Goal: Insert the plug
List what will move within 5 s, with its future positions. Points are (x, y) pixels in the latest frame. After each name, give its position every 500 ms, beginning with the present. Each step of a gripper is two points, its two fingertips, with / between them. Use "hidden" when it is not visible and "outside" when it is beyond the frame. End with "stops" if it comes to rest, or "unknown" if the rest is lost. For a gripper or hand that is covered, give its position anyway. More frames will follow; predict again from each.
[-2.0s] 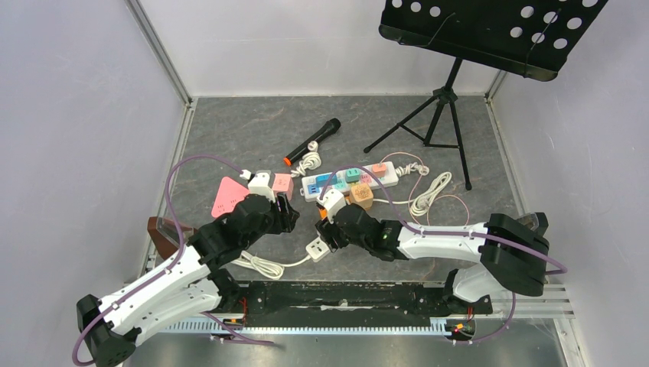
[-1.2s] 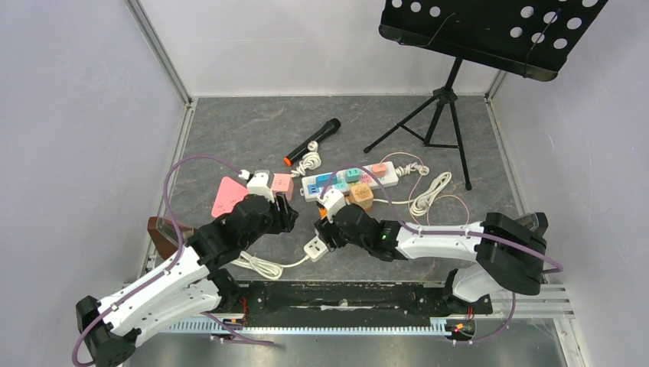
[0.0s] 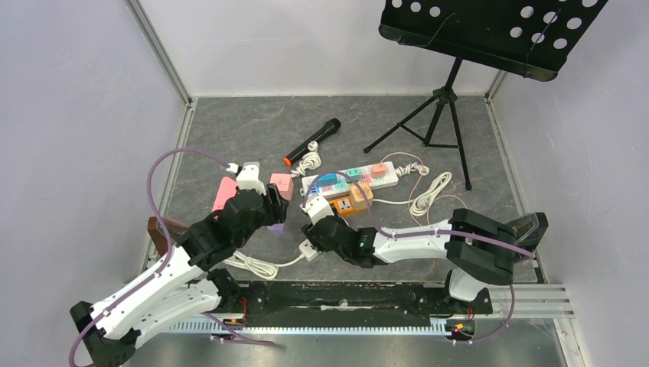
robot's left gripper: (270, 201)/(287, 201) (268, 196)/(285, 196) (266, 193)/(284, 193) (265, 191)/(283, 191) (260, 189)/(278, 188) (249, 177)/(270, 173) (232, 170)/(257, 160) (223, 182)/(240, 166) (216, 170)/(236, 159) (225, 190)/(242, 179) (240, 193)/(252, 181)
robot's right gripper: (317, 238)/(331, 226) (325, 244)/(347, 226) (319, 239)/(341, 219) (327, 239)/(341, 226) (328, 243)/(342, 230) (324, 239)/(338, 227) (321, 229)/(343, 209) (337, 212)/(361, 193) stops

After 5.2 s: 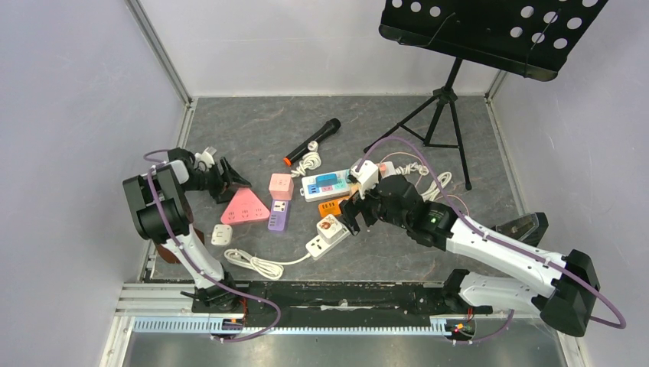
pink triangular power strip: (244, 208) (248, 218) (248, 220) (248, 220) (248, 220) (248, 221) (245, 223) (240, 226) (239, 226) (237, 227) (235, 231)
white square plug adapter: (221, 234) (220, 238) (220, 238) (220, 238) (220, 238) (219, 239) (218, 241) (215, 246) (215, 247) (215, 250) (215, 253)
robot's left gripper: (242, 196)/(251, 185) (250, 204)/(256, 194) (252, 196)/(252, 196) (245, 191)/(247, 190) (207, 184)/(212, 181) (218, 205)/(223, 202) (224, 209)/(228, 206) (229, 207)/(232, 206) (230, 206)/(233, 205) (235, 206)/(236, 206) (236, 206)/(236, 206)
robot's right gripper: (338, 217)/(359, 195) (339, 217)/(359, 194) (337, 219)/(357, 196) (289, 230)/(305, 211) (251, 219)/(268, 205) (241, 209)/(261, 198) (240, 219)/(261, 208) (248, 222)/(258, 216) (241, 221)/(259, 212) (232, 223)/(250, 212) (238, 224)/(247, 218)

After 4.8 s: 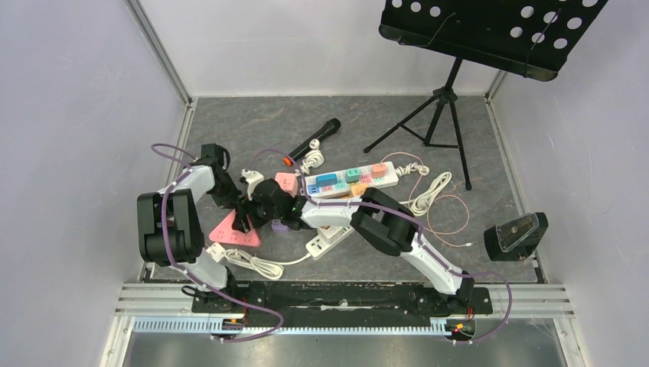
pink triangular power strip: (235, 230) (234, 234) (249, 228) (266, 200) (303, 203) (323, 210) (324, 217) (318, 217) (313, 189) (297, 150) (291, 139)
robot's left gripper: (236, 206)/(236, 206) (234, 200)/(234, 200) (223, 182)/(224, 182) (215, 148)/(234, 140) (261, 148)/(275, 151) (311, 190)/(314, 210) (307, 198)/(313, 218) (311, 208)/(312, 222) (308, 189)/(312, 192) (292, 152)/(292, 147) (287, 144)/(285, 139)
robot's right gripper: (234, 226)/(248, 217) (241, 223)/(245, 221) (252, 219)/(256, 215) (276, 187)/(280, 180) (310, 196)/(314, 189) (327, 202)/(330, 194) (328, 211)/(330, 202) (320, 210)/(321, 201) (311, 192)/(327, 163) (318, 166)/(334, 157) (303, 147)/(309, 147)

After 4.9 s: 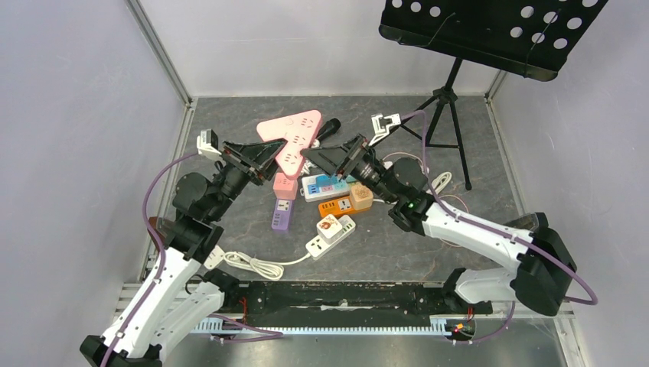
pink triangular power strip: (291, 139) (292, 140) (305, 140) (310, 156) (306, 171) (302, 178) stops
robot's left gripper: (287, 144)/(285, 139) (288, 147)/(287, 142) (280, 162)/(284, 153) (268, 177)/(282, 166) (260, 173)/(271, 162) (265, 179)/(276, 168) stops
robot's right gripper: (303, 150)/(310, 149) (296, 142)/(298, 144) (301, 138)/(303, 140) (312, 162)/(314, 166) (306, 174)/(308, 178) stops

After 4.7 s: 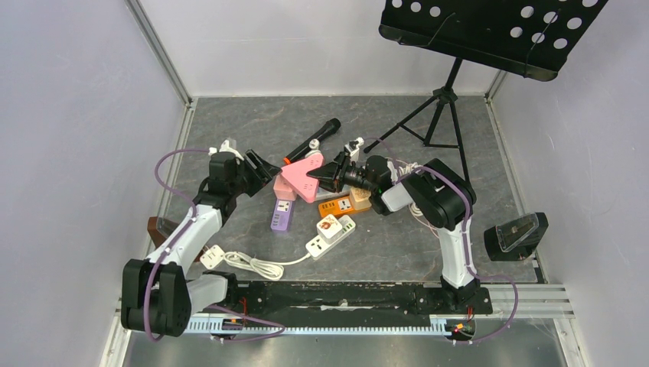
robot's left gripper: (267, 179)/(279, 169) (267, 180)/(279, 170) (268, 182)/(280, 172) (275, 183)/(284, 176) (279, 178)/(282, 175) (278, 177)/(282, 174) (264, 183)/(276, 174) (242, 202)/(256, 191) (222, 239)/(236, 225) (226, 252)/(238, 238) (237, 238)/(241, 231)
robot's right gripper: (308, 174)/(308, 179) (307, 175)/(308, 180) (307, 177)/(308, 181) (307, 178)/(310, 182) (306, 176)/(310, 181) (306, 170)/(316, 179) (315, 165)/(328, 172) (336, 167)/(352, 167) (353, 194)/(371, 192) (355, 194)/(373, 192) (356, 198)/(375, 196)

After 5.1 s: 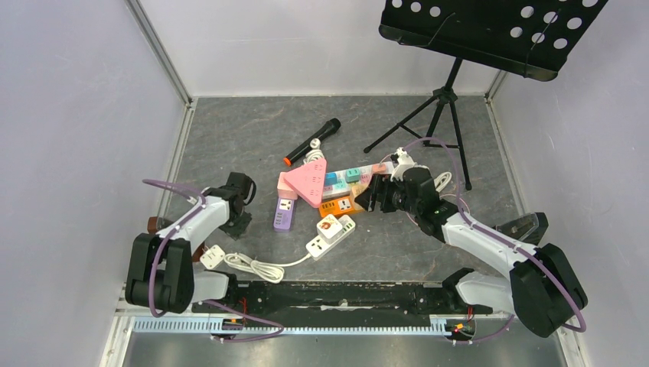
white square plug adapter: (212, 256) (213, 256) (214, 255) (214, 255) (214, 256) (214, 259) (219, 248) (232, 220) (237, 210) stops
robot's left gripper: (236, 235)/(241, 228) (219, 222)/(230, 210) (216, 234)/(226, 223) (204, 242)/(212, 229) (209, 249)/(215, 236) (213, 253)/(219, 239) (217, 246)/(225, 234) (237, 202)/(245, 191) (225, 197)/(240, 185) (230, 213)/(252, 204) (225, 215)/(248, 207)
robot's right gripper: (356, 199)/(375, 197) (361, 209)/(381, 208) (364, 212)/(384, 215) (364, 213)/(384, 215) (364, 214)/(385, 216) (364, 213)/(385, 214) (365, 211)/(386, 213) (366, 209)/(387, 211) (368, 209)/(391, 207) (364, 207)/(387, 204) (362, 208)/(385, 204)

